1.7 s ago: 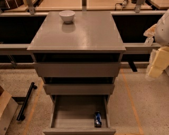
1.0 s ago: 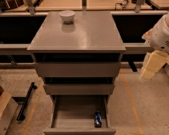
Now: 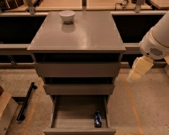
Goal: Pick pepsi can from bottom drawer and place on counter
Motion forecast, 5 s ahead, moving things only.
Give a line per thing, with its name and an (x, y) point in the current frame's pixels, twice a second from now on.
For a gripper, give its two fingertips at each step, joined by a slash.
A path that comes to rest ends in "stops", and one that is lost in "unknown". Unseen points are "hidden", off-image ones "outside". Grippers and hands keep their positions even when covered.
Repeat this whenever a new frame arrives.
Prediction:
robot gripper with cream fingers: (130, 81)/(140, 44) (118, 85)/(132, 56) (107, 90)/(124, 67) (100, 94)/(118, 75) (99, 96)/(118, 79) (98, 99)/(116, 85) (95, 104)/(113, 93) (92, 107)/(110, 98) (88, 108)/(107, 100) (85, 109)/(105, 103) (84, 109)/(104, 105)

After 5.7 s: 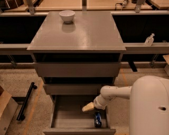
blue pepsi can: (98, 119) (98, 119) (98, 119) (98, 119) (98, 119) (98, 119) (98, 119) (97, 119) (94, 119) (94, 119) (93, 118)
robot gripper with cream fingers: (83, 110)/(103, 108) (84, 111)/(104, 110) (85, 111)/(104, 112) (85, 112)/(104, 114) (85, 113)/(104, 116) (85, 114)/(103, 118) (86, 116)/(102, 120) (87, 117)/(101, 121) (90, 119)/(100, 122) (90, 119)/(100, 121) (90, 117)/(99, 119)

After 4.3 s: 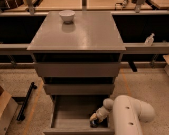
blue pepsi can: (95, 120) (94, 118) (94, 116) (96, 113) (100, 104) (103, 93) (105, 86) (105, 81) (105, 78) (106, 70) (104, 60)
robot gripper with cream fingers: (91, 119)/(100, 122) (90, 118)/(99, 120) (91, 117)/(100, 119) (93, 114)/(102, 116) (97, 105)/(106, 106) (100, 96)/(109, 95) (101, 88)/(111, 88) (102, 84)/(112, 83) (102, 80)/(112, 80) (101, 74)/(112, 73) (100, 64)/(111, 63)

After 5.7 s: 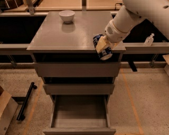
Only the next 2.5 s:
blue pepsi can: (102, 47) (103, 41) (104, 35) (102, 36) (100, 38) (99, 39)
robot gripper with cream fingers: (98, 50)/(110, 49) (99, 44)/(111, 43) (100, 38)/(111, 36) (96, 37)/(113, 36) (92, 37)/(115, 35) (90, 36)/(116, 35)

